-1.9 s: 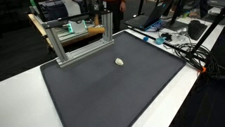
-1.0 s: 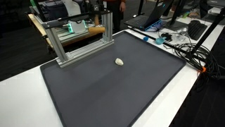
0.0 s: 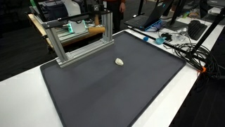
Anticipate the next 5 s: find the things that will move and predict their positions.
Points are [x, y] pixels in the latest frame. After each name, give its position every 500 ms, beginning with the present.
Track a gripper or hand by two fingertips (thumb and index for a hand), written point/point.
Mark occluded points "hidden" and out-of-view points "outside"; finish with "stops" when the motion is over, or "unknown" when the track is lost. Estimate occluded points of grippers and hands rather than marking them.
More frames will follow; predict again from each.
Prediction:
gripper: [81, 0]/[94, 0] outside outside outside outside outside/[104, 0] [89, 6]/[103, 6] [88, 8]/[102, 8] [89, 8]/[100, 8] [90, 7]/[99, 7] [88, 6]/[101, 6]

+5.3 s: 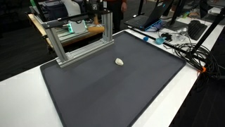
gripper: [90, 6]/[99, 7] [90, 6]/[99, 6] [89, 5]/[99, 6] [90, 4]/[98, 5] [90, 4]/[98, 5] [90, 4]/[98, 4] [86, 5]/[99, 5] [86, 4]/[99, 5] [85, 2]/[99, 5] outside/[100, 2] outside

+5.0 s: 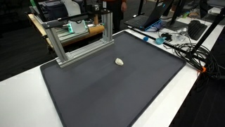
gripper: outside [90, 3]/[104, 3] [89, 6]/[103, 6] [88, 8]/[101, 7] [87, 7]/[100, 5] [91, 6]/[105, 5] [91, 6]/[104, 7] [89, 6]/[103, 6] [89, 4]/[103, 3] [89, 6]/[102, 5] [89, 8]/[101, 7]

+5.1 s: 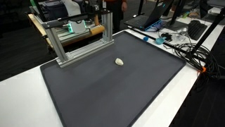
wooden roller with handle: [97, 26] [97, 26] [97, 26] [97, 26] [97, 26] [97, 26] [97, 26] [98, 26] [98, 26] [103, 25] [110, 26]
person's hand: [122, 10]/[124, 12] [122, 10]/[124, 12] [123, 10]/[124, 12] [123, 10]/[125, 11] [123, 10]/[125, 11] [123, 10]/[125, 11] [123, 10]/[125, 11] [123, 10]/[125, 11] [122, 10]/[124, 11] [123, 11]/[125, 12] [128, 12]/[130, 14]
gripper: [89, 8]/[101, 7] [91, 9]/[99, 9] [91, 9]/[99, 8] [92, 9]/[98, 8] [92, 9]/[98, 8] [92, 9]/[99, 8] [92, 10]/[99, 8] [93, 9]/[99, 7] [93, 10]/[98, 8] [97, 1]/outside [111, 1]/outside

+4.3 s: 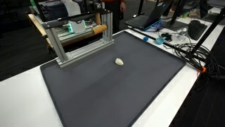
wooden roller with handle: [99, 25] [107, 26] [114, 26] [122, 31] [126, 41] [125, 48] [120, 53] [118, 54] [118, 55] [118, 54] [118, 52]
person's hand: [121, 10]/[123, 12] [126, 12]/[128, 13] [130, 13]/[132, 15] [133, 14]/[135, 16] [133, 13]/[135, 16] outside [133, 14]/[135, 16] stops
gripper: [94, 8]/[99, 6] outside [114, 3]/[121, 2] [118, 9]/[124, 7] [124, 26]/[131, 24] [122, 32]/[129, 30] [118, 38]/[125, 36] [118, 40]/[124, 39] [117, 42]/[124, 40] [119, 43]/[126, 41] [118, 40]/[125, 38]

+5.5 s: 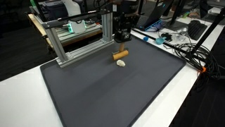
wooden roller with handle: [121, 52] [123, 56] [123, 58] [124, 59] [127, 59] [129, 59] [123, 60] [122, 60] [119, 53] [115, 45] [112, 38]
gripper: [121, 37]/[127, 35] [123, 43]/[130, 42] [123, 44]/[130, 43] [124, 46]/[131, 44] [126, 49]/[133, 48] [128, 42]/[136, 40] [122, 44]/[129, 43] [121, 45]/[128, 44] [119, 43]/[126, 42] [115, 43]/[121, 42] [113, 20]/[119, 19]

